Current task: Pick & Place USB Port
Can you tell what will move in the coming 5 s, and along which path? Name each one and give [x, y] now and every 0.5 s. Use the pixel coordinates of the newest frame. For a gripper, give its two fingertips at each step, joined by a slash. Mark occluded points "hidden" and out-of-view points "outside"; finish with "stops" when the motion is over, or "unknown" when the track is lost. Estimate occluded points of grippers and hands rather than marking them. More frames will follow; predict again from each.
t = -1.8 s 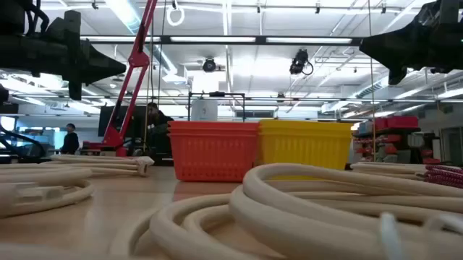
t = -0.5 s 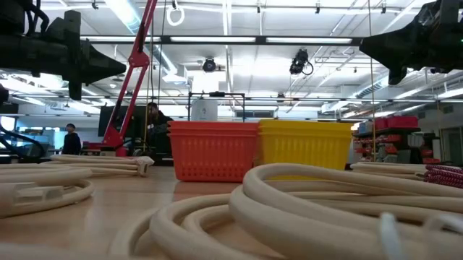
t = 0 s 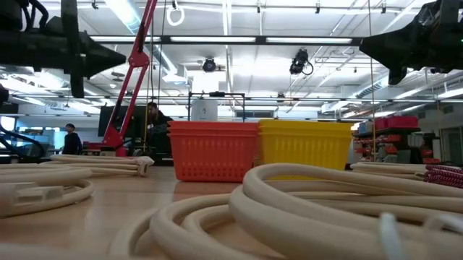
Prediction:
robot's left gripper: [126, 60]/[126, 57] [123, 53]/[123, 51] [122, 53]/[122, 51] [121, 41]/[121, 39] [122, 37]/[122, 34] [123, 41]/[123, 39] [125, 50]/[125, 48] [125, 49]/[125, 46] [125, 2]/outside [155, 7]/[156, 5] [187, 12]/[188, 10]
robot's right gripper: [362, 42]/[360, 48] [362, 41]/[360, 46] [373, 16]/[371, 23] outside [311, 53]/[312, 54] [300, 110]/[307, 117] [322, 144]/[330, 150] [329, 154]/[338, 159] [325, 168]/[333, 174] [319, 165]/[320, 166] [298, 51]/[299, 51]

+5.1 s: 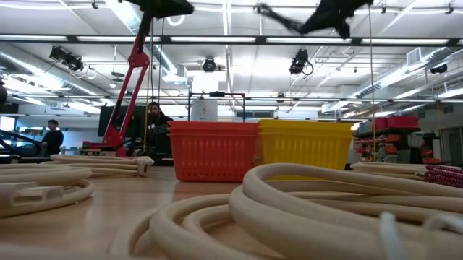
coiled black USB cable: [284, 21] [277, 8] hidden hidden hidden hidden [225, 53] [224, 75] [223, 98] [223, 116] hidden
robot's left gripper: [196, 10]/[197, 8] [234, 2]/outside outside outside outside [263, 25]/[264, 24] [226, 72]/[227, 71] [213, 94]/[215, 93] [231, 128]/[233, 127] [227, 131]/[235, 124] [225, 134]/[238, 123]
robot's right gripper: [302, 28]/[302, 29] [295, 1]/[295, 2] outside outside outside outside [317, 5]/[319, 11] [317, 9]/[319, 14] [317, 7]/[318, 12] [317, 7]/[318, 12] [315, 14]/[317, 18]

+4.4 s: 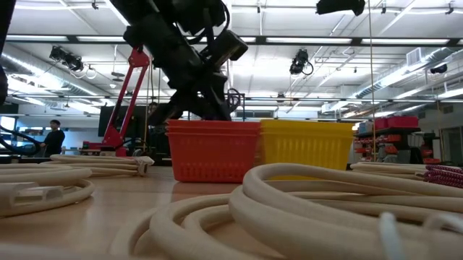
robot's left gripper: [227, 131]/[231, 127] [224, 134]/[238, 122] [235, 114]/[245, 103] [222, 50]/[228, 38] [217, 52]/[223, 40] [218, 48]/[223, 35] [218, 46]/[223, 33] [218, 47]/[222, 33] [225, 37]/[229, 23] outside outside
robot's right gripper: [317, 7]/[318, 12] [316, 11]/[318, 16] [309, 36]/[310, 41] [278, 100]/[280, 104] [255, 143]/[260, 148] [259, 155]/[264, 158] [258, 168]/[264, 171] [263, 167]/[263, 167] [263, 64]/[263, 64] outside outside

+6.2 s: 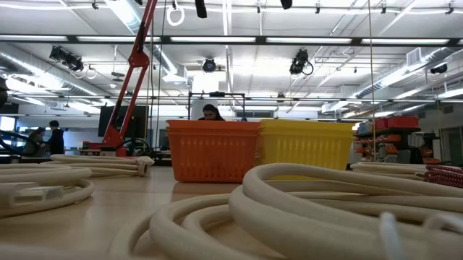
coiled dark blue USB cable: hidden [237, 19] [216, 72] [218, 107] [219, 113] [225, 120] [224, 126] stops
robot's left gripper: outside [237, 16]/[237, 15] [224, 73]/[224, 72] [223, 113]/[224, 112] [220, 121]/[227, 114] [231, 107]/[241, 94] [219, 68]/[227, 56] [212, 66]/[219, 55] stops
robot's right gripper: outside outside outside outside outside [280, 2]/[282, 6] [256, 68]/[258, 73] [228, 122]/[231, 128] [221, 149]/[227, 156] [228, 166]/[234, 170] [235, 172]/[236, 173]

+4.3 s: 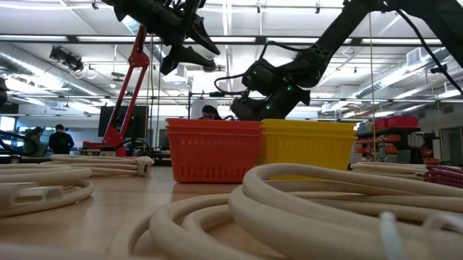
coiled green USB cable: hidden hidden hidden hidden hidden hidden hidden hidden hidden [258, 28] [259, 9]
robot's left gripper: [212, 65]/[219, 54] [212, 65]/[219, 53] [211, 67]/[217, 55] [211, 67]/[217, 55] [210, 67]/[217, 56] [210, 67]/[217, 56] [210, 67]/[216, 56] [209, 68]/[216, 56] [210, 67]/[216, 55] [235, 16]/[237, 1] [237, 3]/outside
robot's right gripper: [226, 156]/[232, 161] [224, 165]/[231, 170] [241, 168]/[241, 168] [230, 148]/[233, 151] [221, 141]/[230, 148] [215, 151]/[225, 157] [218, 159]/[228, 164] [227, 168]/[227, 168] [238, 122]/[238, 122] [275, 34]/[275, 34] [270, 3]/[270, 3]

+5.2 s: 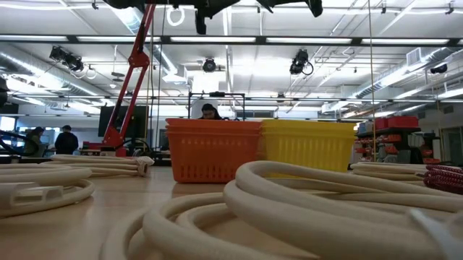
coiled green USB cable: [259, 1] [258, 1] [254, 7] [241, 38] [213, 80] [220, 111] [226, 117] stops
robot's left gripper: outside outside outside [243, 21]/[244, 19] [216, 66]/[218, 64] [219, 111]/[221, 109] [219, 116]/[235, 101] [240, 74]/[251, 56] [223, 57]/[228, 40] [218, 60]/[221, 42] [218, 60]/[221, 42]
robot's right gripper: outside [267, 1]/[267, 1] [266, 3]/[266, 4] outside [299, 8]/[302, 12] [299, 8]/[302, 12] [302, 13]/[304, 17] [333, 50]/[334, 59] [363, 43]/[369, 57] [450, 130]/[457, 138] outside

